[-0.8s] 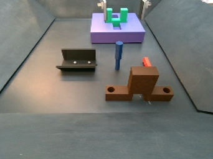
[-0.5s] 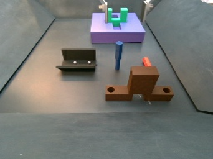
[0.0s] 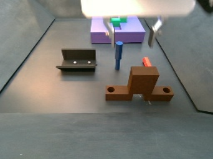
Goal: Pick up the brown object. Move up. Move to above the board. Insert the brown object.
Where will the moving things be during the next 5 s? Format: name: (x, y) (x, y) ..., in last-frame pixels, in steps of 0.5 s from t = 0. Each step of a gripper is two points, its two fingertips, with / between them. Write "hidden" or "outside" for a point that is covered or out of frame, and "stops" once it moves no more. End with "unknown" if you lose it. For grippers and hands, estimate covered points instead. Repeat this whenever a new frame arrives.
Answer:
brown T-shaped block with two holes: (140, 85) (140, 85) (140, 85) (140, 85) (140, 85) (141, 86) (142, 86) (144, 84) (148, 70) (162, 28) hidden
gripper: (113, 46)/(148, 45) (119, 64)/(154, 64) (121, 68)/(156, 68) (124, 74)/(158, 74) (124, 80)/(157, 80) (134, 81)/(149, 80) (135, 81)/(150, 81) (136, 79)/(151, 79) (140, 63)/(156, 63) (154, 7)/(177, 7) outside

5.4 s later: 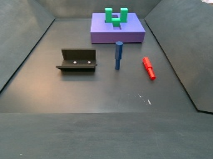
brown T-shaped block with two holes: hidden hidden hidden hidden hidden (122, 1) (120, 2) (118, 2) (117, 3) (116, 6) (117, 9)

